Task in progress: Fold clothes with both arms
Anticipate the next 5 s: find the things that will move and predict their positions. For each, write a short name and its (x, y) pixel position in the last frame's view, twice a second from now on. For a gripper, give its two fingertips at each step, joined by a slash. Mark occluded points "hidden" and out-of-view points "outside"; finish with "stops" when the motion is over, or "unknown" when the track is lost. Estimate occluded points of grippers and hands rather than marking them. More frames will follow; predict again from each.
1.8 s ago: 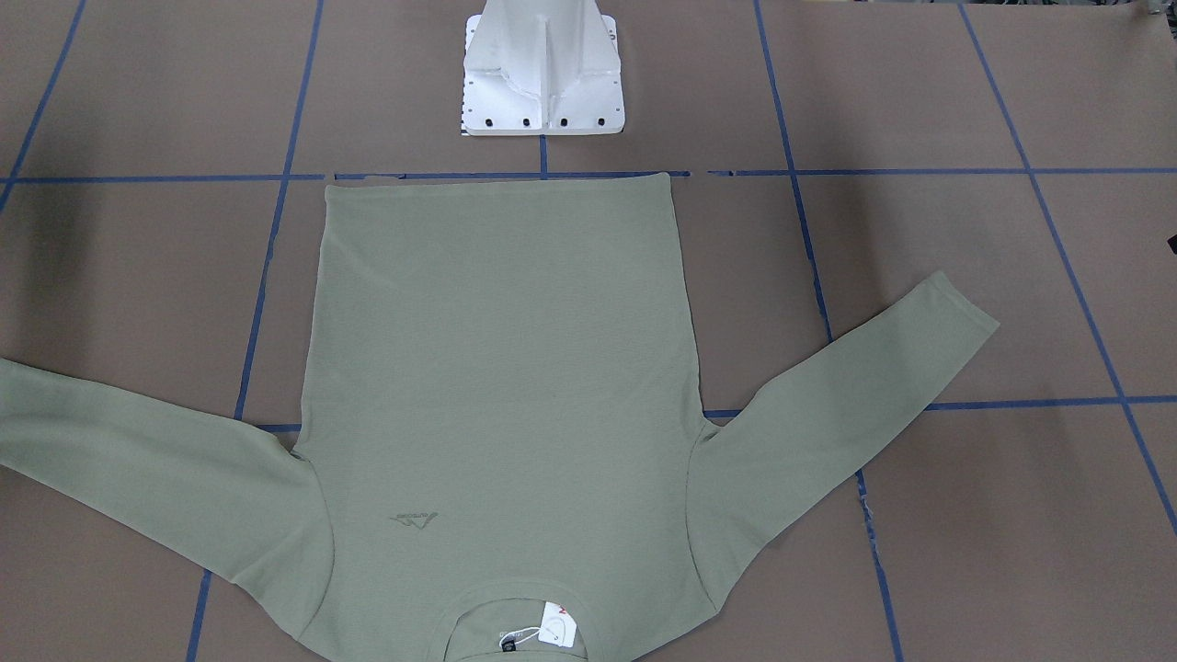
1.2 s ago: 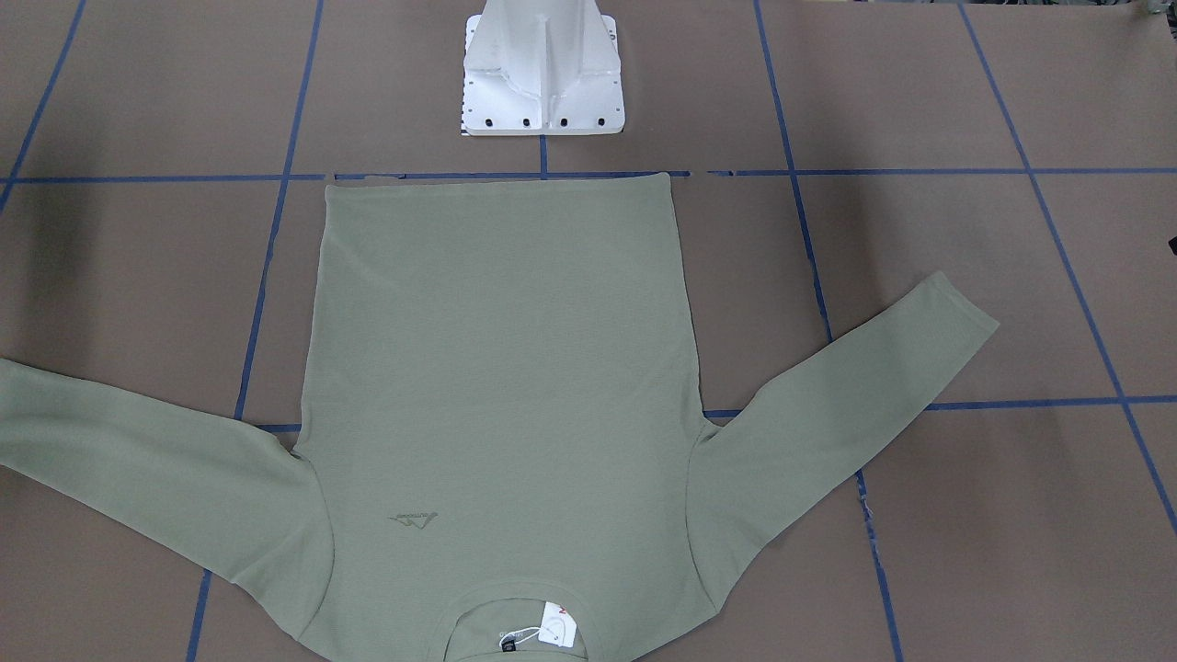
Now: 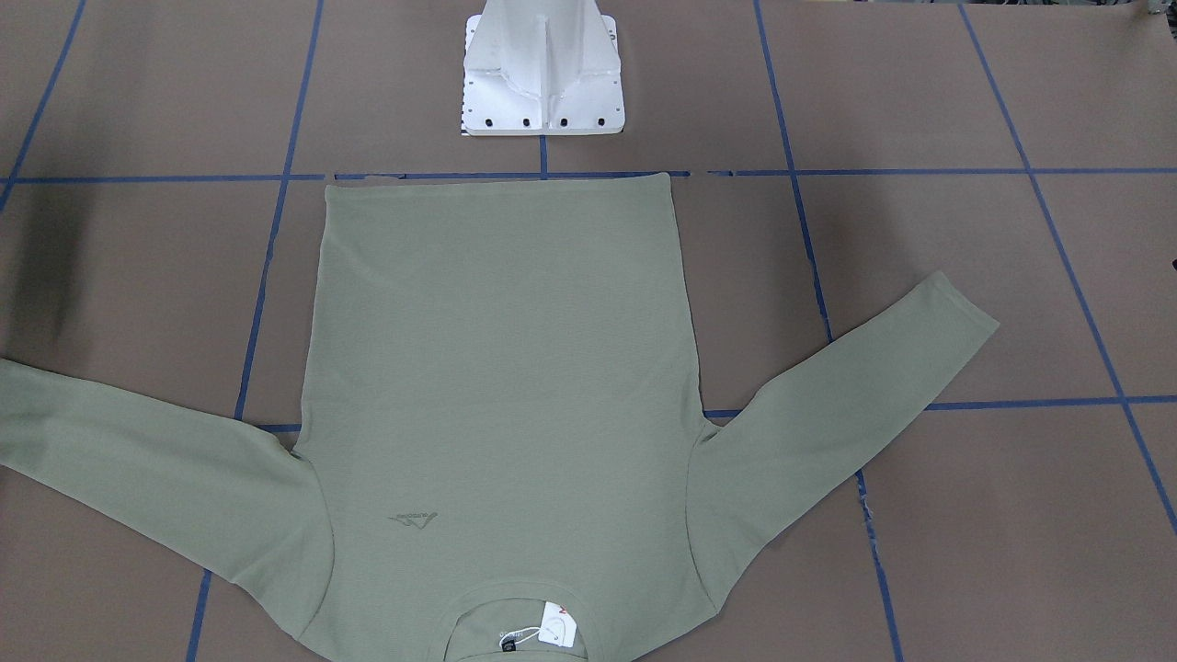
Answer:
green long-sleeve shirt: (500, 430) (500, 430) (500, 430) (500, 430) (500, 430) (500, 430) (501, 430) (505, 430) (524, 429) (543, 428) (545, 428)
robot's right gripper: outside outside outside outside outside outside outside (19, 438)/(17, 438) (204, 475)/(202, 476) (491, 430)/(488, 431) (653, 362)/(651, 364)

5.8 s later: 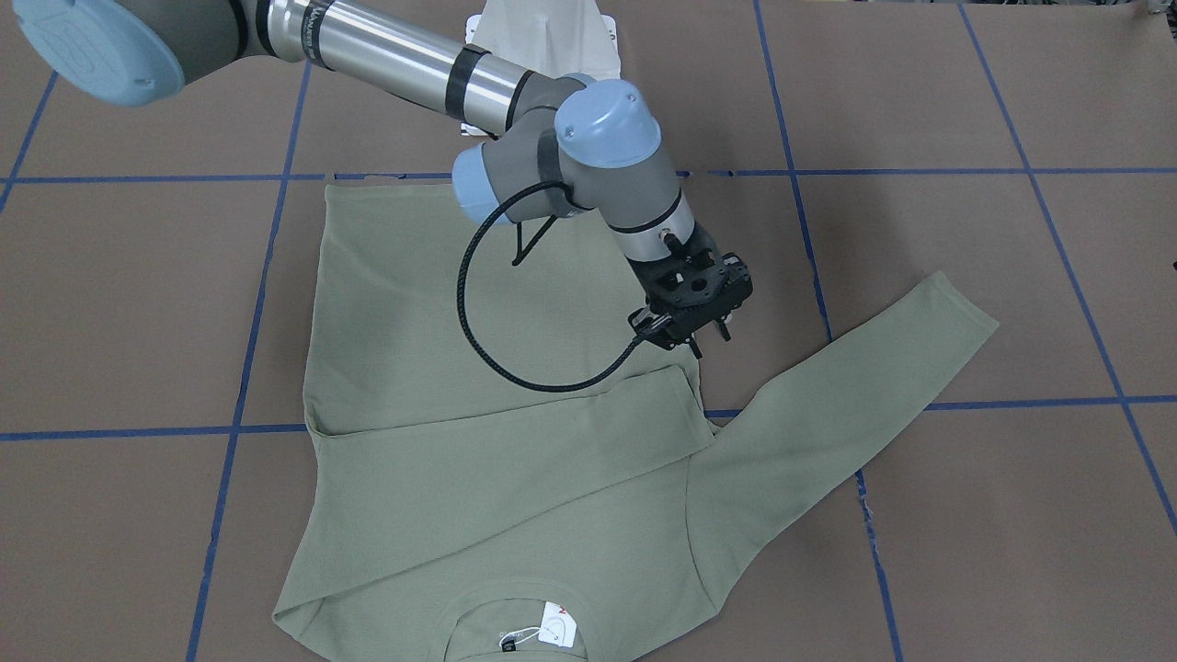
robot's left gripper: outside outside/(1174, 277) (1148, 313)/(1081, 306) (1048, 299)/(995, 304) (994, 285)/(946, 297) (995, 290)/(946, 305) (992, 295)/(943, 310) (987, 298)/(943, 311) (970, 307)/(955, 312) (960, 309)/(958, 309) (912, 324)/(910, 324)
robot's right gripper: (720, 343)/(699, 356) (758, 317)/(693, 350) (668, 311)/(593, 331) (473, 313)/(393, 319) (346, 289)/(261, 297) (324, 280)/(239, 288) (324, 280)/(239, 289) (327, 278)/(241, 286) (330, 271)/(245, 280) (329, 270)/(244, 279) (301, 256)/(216, 264)

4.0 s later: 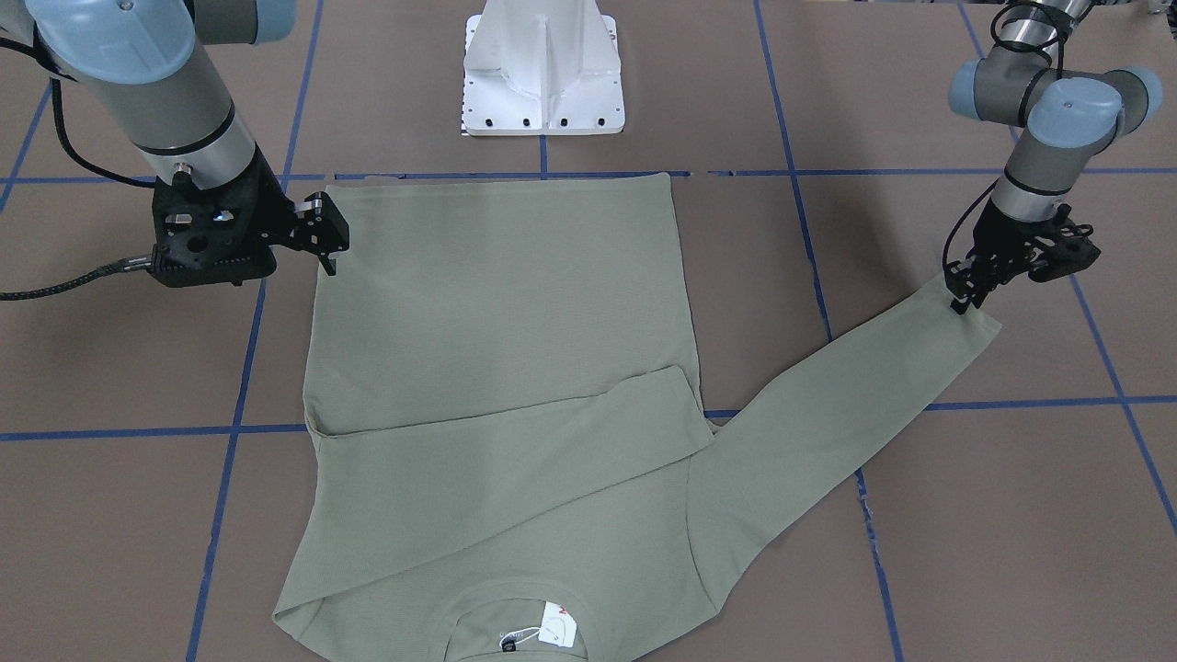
green long-sleeve shirt: (546, 428) (544, 429) (541, 430) (530, 433) (520, 433) (512, 432) (505, 431) stops
robot's left gripper: (970, 307)/(955, 312) (960, 309)/(958, 309) (916, 321)/(914, 322) (840, 375)/(838, 375) (691, 417)/(688, 418) (463, 350)/(460, 351) (390, 344)/(386, 345) (356, 338)/(353, 338) (352, 314)/(297, 321) (407, 330)/(328, 337) (579, 317)/(507, 315)
robot's right gripper: (330, 271)/(245, 280) (329, 270)/(244, 279) (304, 257)/(218, 265) (234, 234)/(149, 236) (183, 225)/(99, 222) (157, 229)/(72, 226) (151, 234)/(66, 229) (151, 237)/(66, 232) (153, 238)/(68, 233) (162, 240)/(77, 239) (253, 235)/(177, 236)

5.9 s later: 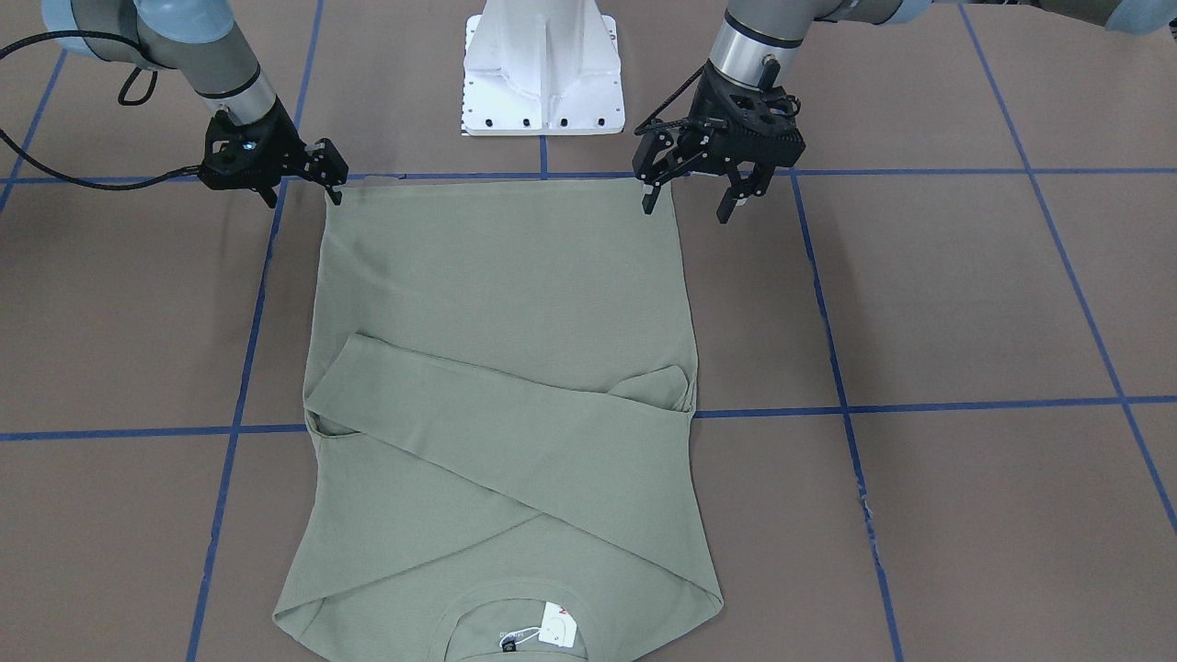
robot's left gripper: (717, 222)/(649, 212) (718, 218)/(649, 208) (718, 211)/(649, 199) (718, 210)/(650, 199) (718, 211)/(651, 200) (724, 202)/(660, 198) (681, 160)/(626, 163) (684, 172)/(633, 178) (687, 179)/(641, 186) (683, 181)/(642, 188) (677, 183)/(644, 189)
robot's right gripper: (338, 202)/(278, 205) (354, 197)/(296, 199) (364, 197)/(307, 198) (360, 199)/(308, 199) (339, 201)/(335, 201) (344, 193)/(342, 193) (341, 181)/(339, 181) stops

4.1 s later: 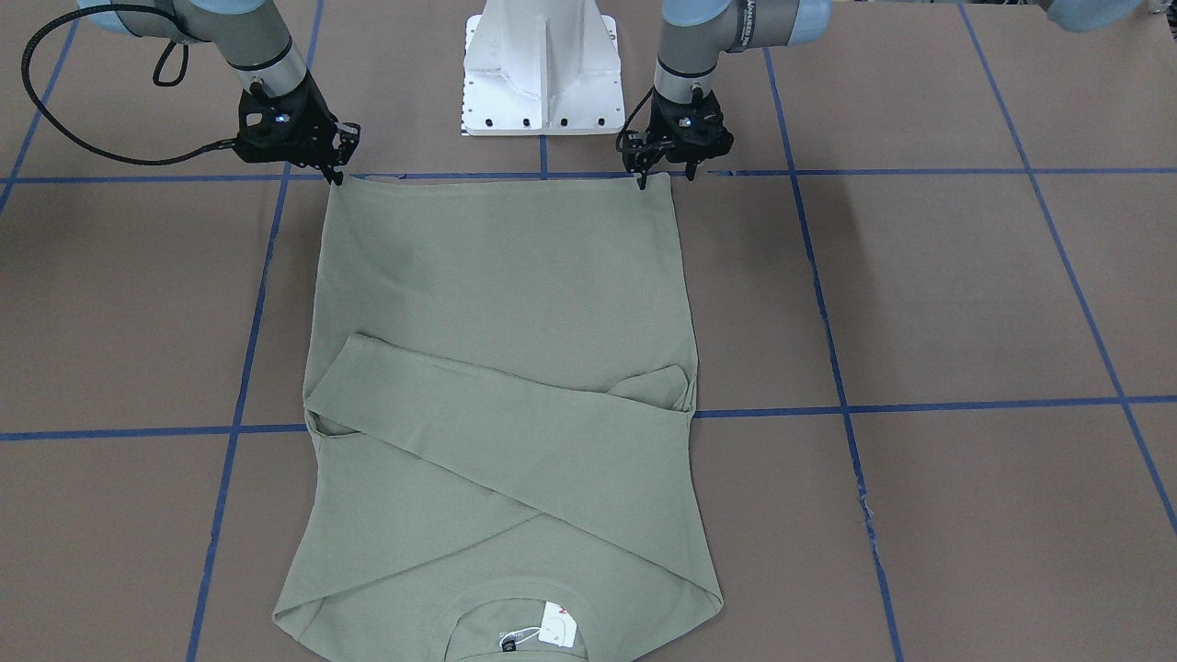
green long-sleeve shirt: (500, 430) (500, 430) (500, 430) (500, 426) (499, 411) (500, 377) (504, 306) (507, 333) (510, 365) (511, 394) (511, 399)
robot's left gripper: (686, 180)/(641, 187) (682, 183)/(643, 190) (671, 183)/(645, 187) (654, 183)/(652, 183) (654, 160)/(652, 160) (646, 95)/(644, 95) (637, 40)/(635, 40) (656, 84)/(653, 84) (689, 153)/(686, 153) (713, 244)/(710, 244) (729, 330)/(726, 330)
robot's right gripper: (340, 182)/(338, 182) (337, 184)/(335, 184) (335, 185)/(333, 185) (333, 187)/(331, 187) (329, 179)/(327, 179) (320, 121)/(318, 121) (323, 77)/(321, 77) (312, 130)/(310, 130) (299, 238)/(297, 238) (292, 350)/(290, 349) (296, 421)/(294, 420)

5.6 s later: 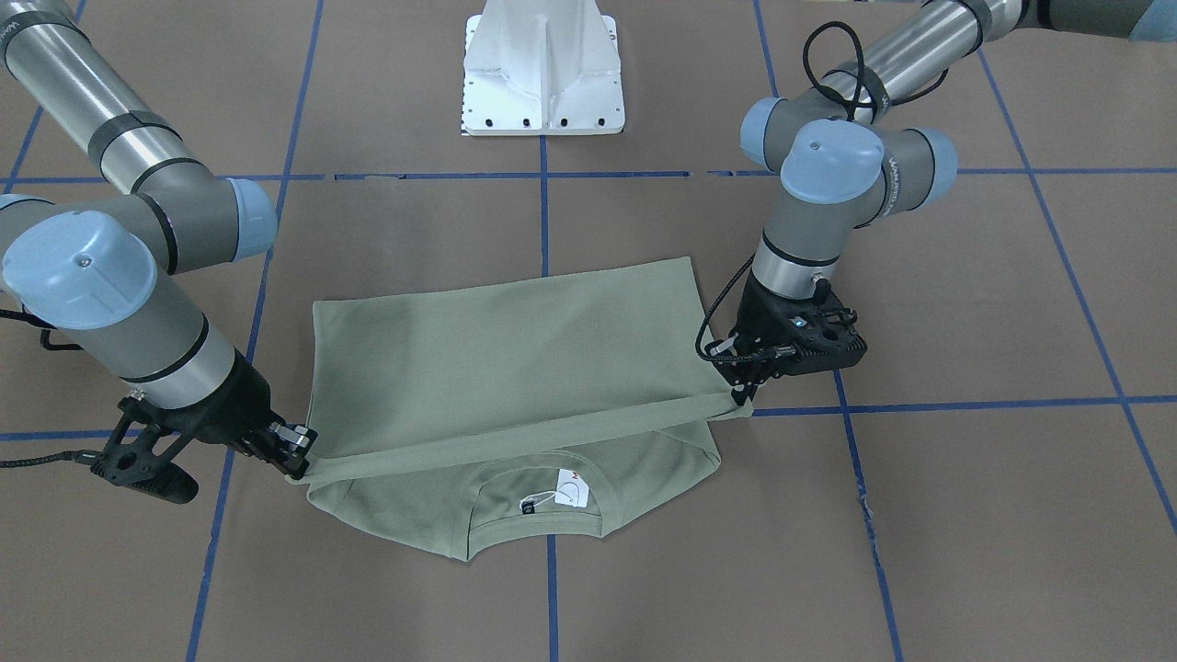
robot's left gripper: (741, 401)/(738, 401) (735, 422)/(732, 422) (730, 443)/(728, 443) (734, 452)/(731, 453) (734, 455)/(732, 455) (737, 453)/(722, 456) (766, 443)/(701, 457) (761, 433)/(694, 445) stops
robot's right gripper: (300, 472)/(298, 471) (309, 483)/(307, 482) (310, 491)/(308, 490) (296, 499)/(294, 498) (301, 500)/(299, 499) (313, 500)/(301, 497) (329, 485)/(269, 478) (350, 372)/(287, 372) (354, 323)/(293, 325) (358, 324)/(303, 325) (333, 322)/(329, 322)

